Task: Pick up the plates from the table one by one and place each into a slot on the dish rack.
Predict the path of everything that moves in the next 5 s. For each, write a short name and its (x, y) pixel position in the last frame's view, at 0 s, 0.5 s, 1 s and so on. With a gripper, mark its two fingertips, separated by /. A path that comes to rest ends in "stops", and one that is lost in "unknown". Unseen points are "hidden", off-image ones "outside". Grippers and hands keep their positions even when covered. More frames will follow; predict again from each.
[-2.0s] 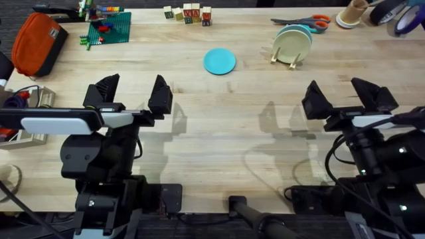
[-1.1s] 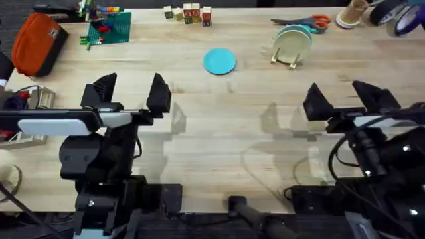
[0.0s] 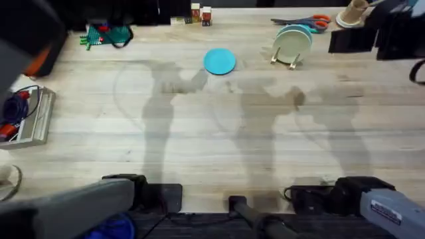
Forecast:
robot's left gripper: (153, 12)/(185, 9) (170, 12)/(198, 4) (181, 13)/(192, 6) (187, 9)/(187, 9) (199, 23)/(199, 23) (208, 38)/(208, 38) (211, 46)/(211, 46) (210, 47)/(210, 47) (210, 60)/(210, 60) stops
robot's right gripper: (337, 44)/(383, 42) (329, 43)/(371, 41) stops

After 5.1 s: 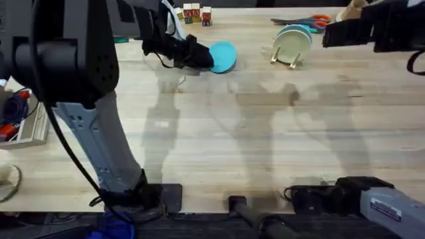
robot's right gripper: (329, 40)/(371, 38) (327, 38)/(368, 38) (291, 24)/(319, 18) (251, 22)/(272, 10) (243, 9)/(262, 3) (236, 20)/(251, 17) (231, 40)/(245, 37) (222, 44)/(236, 41) (223, 43)/(237, 39) (223, 50)/(237, 47) (217, 56)/(231, 53)

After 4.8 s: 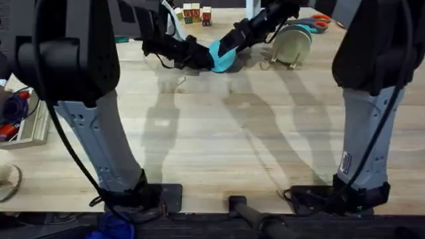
teal plate: (222, 56) (222, 56) (221, 55) (225, 48) (231, 37) (238, 25) hidden hidden hidden hidden hidden
robot's left gripper: (212, 63)/(212, 63) (212, 64)/(212, 64) (212, 64)/(212, 64) (212, 64)/(212, 64) (202, 61)/(202, 61) (179, 33)/(179, 33) (161, 26)/(161, 26) (143, 33)/(163, 32) (134, 38)/(171, 35) (132, 70)/(169, 68) (124, 101)/(164, 99)
robot's right gripper: (220, 54)/(234, 51) (217, 56)/(230, 53) (224, 55)/(227, 54) (225, 53)/(225, 53) (226, 53)/(226, 53) (240, 27)/(240, 27) outside outside outside outside outside

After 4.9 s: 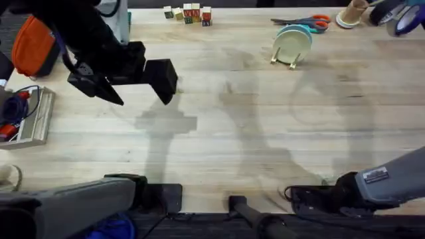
teal plate: hidden hidden hidden hidden hidden hidden (318, 1) (310, 7) (307, 9) (304, 15) (302, 19)
robot's right gripper: outside outside outside outside outside outside outside (316, 2)/(316, 2) (315, 4)/(315, 4) (314, 7)/(314, 7) (309, 18)/(309, 18)

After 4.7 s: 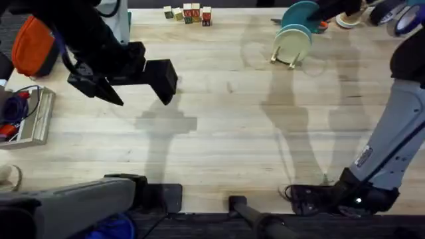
teal plate: (302, 19) (302, 18) (303, 18) (305, 13) (311, 3) (314, 5) (314, 6) (313, 6) (310, 12) (306, 21) (301, 27)
robot's right gripper: (309, 16)/(309, 16) (309, 18)/(309, 18) (309, 17)/(309, 17) (313, 6)/(313, 6) outside outside (323, 0)/(323, 0) (323, 0)/(323, 0) (320, 5)/(320, 5) (314, 15)/(314, 15) (308, 24)/(308, 24)

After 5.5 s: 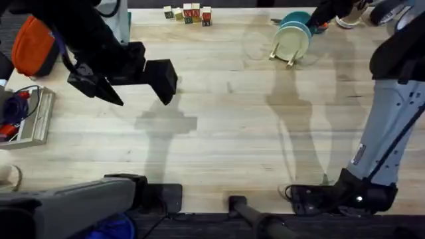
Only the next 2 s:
robot's right gripper: (306, 25)/(308, 22) (305, 25)/(309, 20) (306, 17)/(310, 11) outside outside

